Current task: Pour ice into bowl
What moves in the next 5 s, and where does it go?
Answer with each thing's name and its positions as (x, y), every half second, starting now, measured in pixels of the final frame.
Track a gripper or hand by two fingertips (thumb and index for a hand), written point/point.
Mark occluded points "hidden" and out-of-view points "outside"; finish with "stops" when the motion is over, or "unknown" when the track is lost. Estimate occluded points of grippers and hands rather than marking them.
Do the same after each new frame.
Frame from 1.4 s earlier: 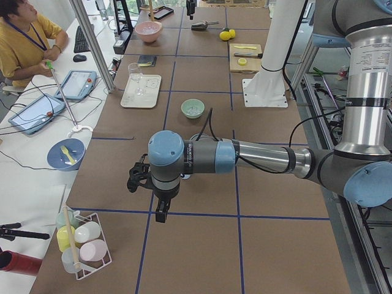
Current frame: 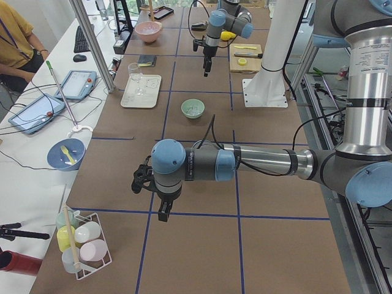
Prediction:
small green bowl: (192, 108) (192, 108) (192, 108) (193, 109) (194, 109) (193, 103) (191, 83) (189, 64) (190, 47) (195, 40) (196, 40)
human hand on the left: (34, 75)/(32, 81) (33, 76)/(31, 82) (31, 77)/(29, 83) (32, 76)/(29, 83) (33, 75)/(30, 83) (33, 75)/(30, 83) (33, 76)/(29, 84) (32, 78)/(29, 84) (31, 78)/(29, 84) (31, 79)/(28, 84) (25, 80)/(24, 86)
robot's right gripper: (205, 75)/(204, 68) (199, 89)/(199, 81) (192, 97)/(193, 89) (191, 102)/(192, 95) (192, 101)/(192, 100) (192, 100)/(192, 100) (186, 83)/(186, 82) (184, 56)/(184, 56) (189, 42)/(189, 42) (195, 35)/(195, 35) (196, 36)/(196, 36)

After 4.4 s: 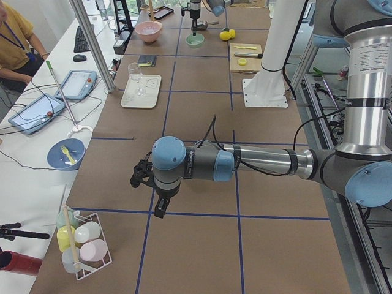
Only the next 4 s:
human hand on the left: (32, 78)/(29, 84) (26, 80)/(25, 85) (20, 82)/(20, 87) (15, 83)/(15, 88) (13, 69)/(11, 74) (12, 55)/(7, 60) (21, 51)/(16, 57) (39, 57)/(37, 65) (52, 61)/(51, 70)
human hand on the right: (44, 58)/(47, 61) (38, 60)/(41, 65) (32, 62)/(36, 69) (26, 64)/(31, 73) outside outside outside outside (47, 30)/(52, 37)
robot's right gripper: (195, 36)/(195, 36) (195, 36)/(195, 35) (195, 35)/(194, 34) (192, 23)/(191, 19) (195, 7)/(194, 2) stops

